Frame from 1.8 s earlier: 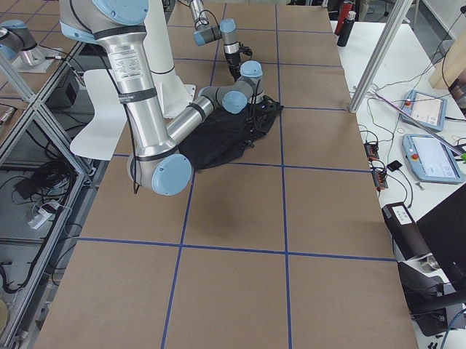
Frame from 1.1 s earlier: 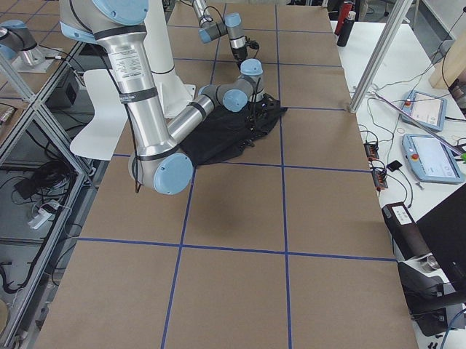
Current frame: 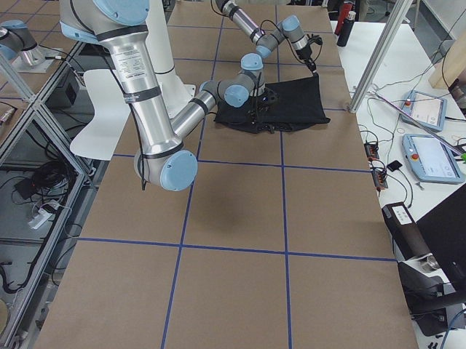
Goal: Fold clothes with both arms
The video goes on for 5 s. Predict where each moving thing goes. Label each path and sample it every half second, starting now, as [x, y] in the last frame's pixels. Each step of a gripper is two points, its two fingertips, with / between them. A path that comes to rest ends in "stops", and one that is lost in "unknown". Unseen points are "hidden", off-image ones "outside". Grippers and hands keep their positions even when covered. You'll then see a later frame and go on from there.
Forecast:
robot's left gripper: [314, 75]/[315, 75] [314, 74]/[317, 77] [303, 68]/[305, 71] [298, 64]/[300, 66] stops
robot's right gripper: [266, 113]/[255, 125] [262, 104]/[252, 117] [241, 106]/[237, 115] [229, 115]/[229, 117] [228, 114]/[229, 118] [227, 116]/[228, 119] [228, 118]/[228, 118] [229, 122]/[229, 122] [224, 123]/[224, 123] [228, 118]/[229, 123] [232, 115]/[229, 123]

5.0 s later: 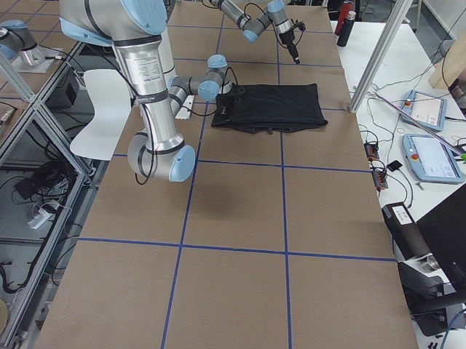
robot's left gripper: [296, 61]/[298, 63] [296, 61]/[298, 64] [295, 61]/[298, 64] [296, 61]/[298, 64] [295, 61]/[298, 63] [295, 60]/[298, 62] [284, 58]/[288, 59] [251, 69]/[257, 69] [226, 81]/[231, 82] [218, 84]/[223, 85] [215, 86]/[219, 87]

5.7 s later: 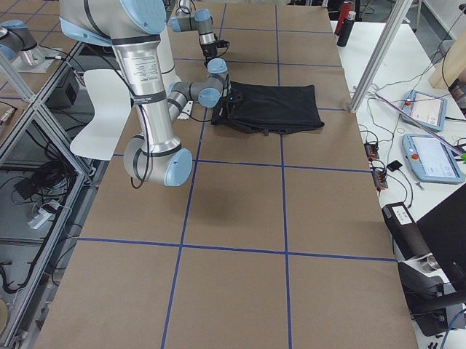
black garment: [267, 108] [273, 108] [280, 108] [286, 108] [290, 108] stops
robot's left gripper: [215, 80]/[216, 80] [226, 65]/[226, 65] [254, 59]/[254, 59] [275, 62]/[275, 62] [296, 69]/[296, 69] [311, 72]/[312, 72] [313, 68]/[319, 68] [314, 58]/[319, 58] [312, 54]/[317, 54] stops
robot's right gripper: [230, 119]/[230, 119] [236, 114]/[236, 114] [252, 110]/[252, 110] [275, 110]/[274, 110] [290, 117]/[290, 117] [304, 123]/[302, 125] [315, 107]/[308, 117] [298, 105]/[291, 115] [283, 111]/[283, 112] [280, 114]/[280, 114] [291, 116]/[291, 116]

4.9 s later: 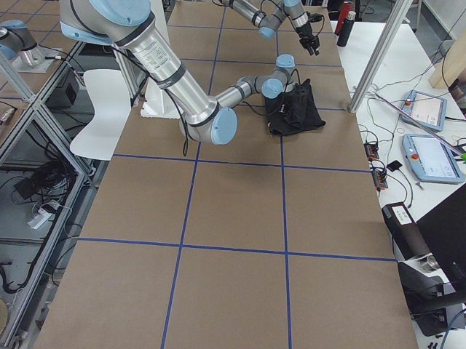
robot's left gripper: [312, 54]/[317, 54] [311, 54]/[316, 54] [311, 54]/[316, 54] [307, 56]/[311, 55] [296, 68]/[298, 68] [284, 83]/[284, 83] [285, 94]/[285, 94] [285, 96]/[285, 96] [284, 98]/[284, 98] [301, 92]/[301, 92] [321, 78]/[321, 78]
robot's right gripper: [286, 117]/[286, 117] [308, 114]/[308, 114] [322, 107]/[322, 107] [318, 110]/[318, 110] [316, 121]/[316, 121] [316, 136]/[316, 137] [315, 135]/[311, 147] [316, 132]/[310, 148] [316, 132]/[310, 147] [315, 134]/[309, 150] [313, 139]/[306, 154]

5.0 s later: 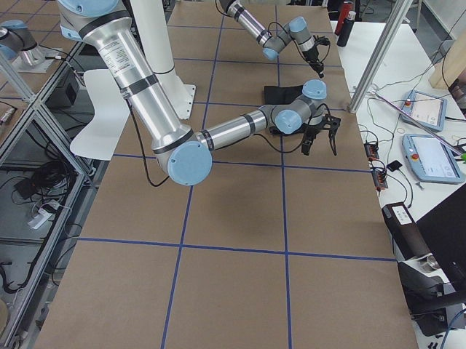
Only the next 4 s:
robot's left gripper: [321, 77]/[321, 77] [321, 68]/[321, 68] [303, 52]/[303, 52] [284, 36]/[283, 37] [274, 17]/[271, 21] [271, 5]/[265, 11] [268, 1]/[264, 7] outside/[265, 2] outside
robot's right gripper: [313, 139]/[306, 154] [316, 140]/[310, 155] [309, 153]/[303, 171] [293, 184]/[294, 204] [274, 202]/[276, 226] [266, 204]/[268, 228] stops

